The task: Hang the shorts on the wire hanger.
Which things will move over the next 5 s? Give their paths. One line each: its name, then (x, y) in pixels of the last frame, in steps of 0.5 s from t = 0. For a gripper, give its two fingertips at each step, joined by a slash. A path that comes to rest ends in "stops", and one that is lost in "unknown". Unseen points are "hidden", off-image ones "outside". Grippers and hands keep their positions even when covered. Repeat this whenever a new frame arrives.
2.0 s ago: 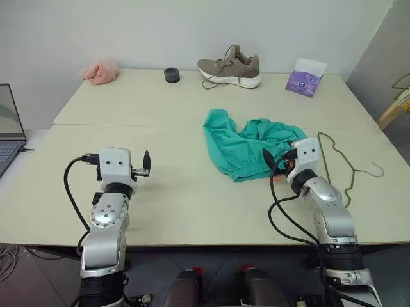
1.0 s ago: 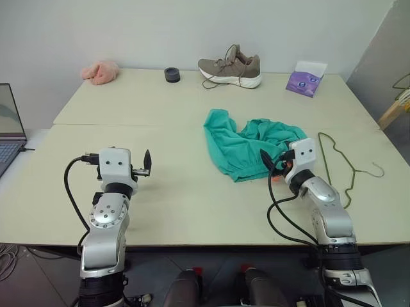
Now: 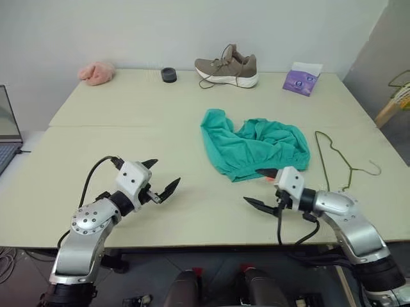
teal shorts: (251, 146) (249, 146) (250, 146) (251, 147) (248, 151) (244, 158) (243, 164) (232, 158) (202, 45) (178, 109) (199, 165)
green wire hanger: (341, 168) (338, 168) (336, 167) (335, 166) (332, 165) (330, 163) (328, 162) (323, 159) (318, 152) (316, 153) (326, 162)
left gripper: (158, 160)/(181, 178) (143, 176)/(160, 198) (154, 160)/(170, 185) (165, 145)/(180, 172) (177, 139)/(188, 167) (181, 148)/(188, 170) (183, 173)/(185, 176) (174, 183)/(176, 186) (117, 13)/(120, 17) (139, 146)/(141, 150) (152, 226)/(154, 229)
right gripper: (243, 197)/(256, 170) (210, 185)/(230, 171) (223, 178)/(236, 168) (237, 171)/(242, 165) (242, 171)/(245, 166) (244, 175)/(247, 169) (254, 181)/(258, 174) (282, 153)/(284, 147) (251, 10)/(254, 5) (229, 118)/(229, 114) (244, 191)/(243, 187)

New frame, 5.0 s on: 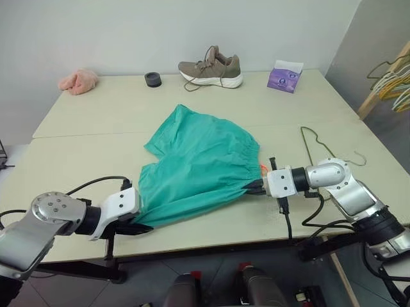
teal shorts: (199, 165) (201, 179) (201, 183) (201, 187) (198, 189) stops
green wire hanger: (326, 162) (324, 161) (325, 162) (327, 164) (322, 162) (318, 161) (315, 160) (296, 147) (257, 143) (218, 139) (215, 139)
left gripper: (152, 226)/(154, 229) (158, 248)/(160, 250) (165, 242)/(163, 271) (185, 182)/(191, 215) (199, 151)/(209, 182) (205, 149)/(210, 183) (200, 145)/(206, 177) (183, 131)/(194, 157) (180, 145)/(189, 170) (178, 158)/(184, 184) (182, 164)/(186, 181)
right gripper: (244, 191)/(243, 187) (252, 210)/(249, 206) (251, 215)/(248, 193) (251, 168)/(263, 146) (312, 155)/(340, 149) (327, 168)/(348, 161) (332, 165)/(336, 161) (302, 150)/(305, 146) (267, 140)/(269, 137) (233, 130)/(233, 127) (234, 138)/(237, 123)

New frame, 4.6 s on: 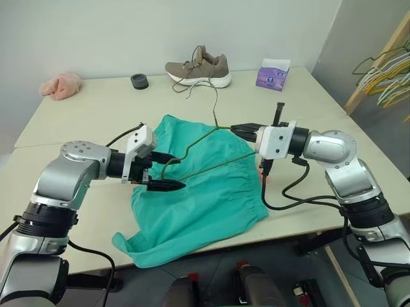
green wire hanger: (216, 139) (214, 139) (213, 139) (213, 148) (217, 155) (217, 156) (236, 157) (244, 181) (233, 175) (224, 168) (224, 162)
left gripper: (181, 161)/(186, 185) (182, 165)/(186, 180) (184, 169)/(186, 174) (179, 170)/(181, 174) (179, 171)/(181, 175) (184, 161)/(187, 173) (184, 133)/(193, 147) (197, 166)/(203, 183) (186, 162)/(195, 184) (193, 161)/(205, 182) (196, 160)/(208, 179)
right gripper: (230, 129)/(231, 126) (235, 141)/(238, 122) (239, 152)/(246, 118) (250, 175)/(255, 145) (240, 171)/(241, 164) (240, 174)/(241, 171) (255, 183)/(256, 179) (269, 206)/(270, 203) (259, 192)/(260, 188) (247, 186)/(248, 183) (247, 184)/(248, 181)

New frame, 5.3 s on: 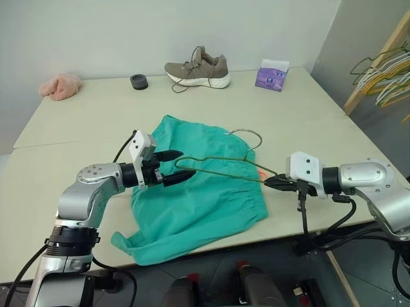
teal shorts: (194, 190) (196, 189) (196, 189) (193, 190) (190, 189) (186, 189) (184, 185) (181, 173) (176, 177) (173, 181) (172, 184)
green wire hanger: (237, 165) (263, 151) (296, 153) (304, 175) (279, 173) (268, 172) (249, 154) (234, 131) (215, 141) (203, 146) (199, 150)
left gripper: (184, 153)/(196, 171) (179, 151)/(192, 170) (175, 152)/(190, 172) (177, 156)/(189, 177) (162, 151)/(176, 172) (159, 148)/(174, 169) (161, 148)/(176, 169) (151, 114)/(170, 134) (162, 109)/(173, 138) (168, 121)/(172, 154) (170, 150)/(173, 160)
right gripper: (263, 184)/(265, 181) (280, 179)/(282, 176) (305, 188)/(307, 185) (311, 212)/(312, 209) (290, 210)/(292, 207) (279, 206)/(281, 203) (250, 184)/(252, 182) (240, 164)/(242, 162) (235, 168)/(237, 166) (231, 166)/(232, 163) (231, 163)/(232, 161)

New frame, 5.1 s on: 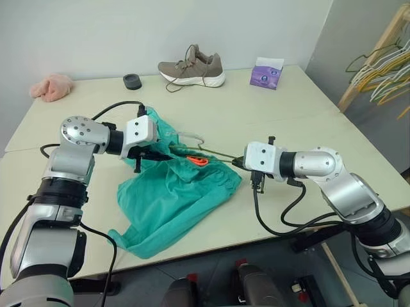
teal shorts: (172, 184) (173, 185) (168, 185) (170, 184) (178, 182) (190, 179) (195, 181) (197, 184) (200, 189) (204, 196) (208, 202)
green wire hanger: (199, 151) (202, 150) (194, 130) (195, 126) (192, 123) (187, 130) (185, 152) (184, 158) (187, 164) (196, 169) (205, 174)
left gripper: (171, 156)/(174, 159) (176, 161)/(178, 162) (172, 153)/(175, 155) (174, 151)/(177, 152) (172, 151)/(175, 153) (166, 161)/(168, 163) (157, 177)/(159, 180) (154, 176)/(156, 179) (156, 178)/(157, 180) (165, 183)/(167, 185) (173, 188)/(176, 191)
right gripper: (231, 163)/(233, 161) (240, 168)/(242, 151) (247, 186)/(264, 169) (216, 183)/(225, 180) (222, 176)/(225, 174) (248, 161)/(249, 157) (256, 157)/(256, 148) (254, 158)/(253, 150) (248, 160)/(246, 150) (242, 173)/(242, 157) (236, 186)/(238, 165)

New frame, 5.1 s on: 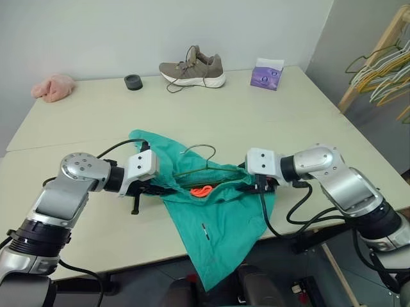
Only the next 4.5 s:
teal shorts: (209, 203) (217, 206) (224, 207) (271, 200) (357, 184) (398, 182) (403, 192) (404, 199) (403, 192) (405, 192)
green wire hanger: (207, 175) (223, 170) (240, 164) (327, 174) hidden hidden hidden hidden hidden hidden
left gripper: (175, 189)/(177, 192) (162, 163)/(168, 170) (143, 130)/(153, 142) (204, 153)/(209, 171) (266, 143)/(272, 165) (293, 128)/(300, 153) (309, 117)/(317, 142) (329, 105)/(338, 130) (348, 93)/(357, 116) (345, 93)/(354, 116)
right gripper: (235, 189)/(238, 166) (243, 189)/(249, 176) (255, 191)/(258, 187) (318, 206)/(320, 204) outside outside outside outside outside outside

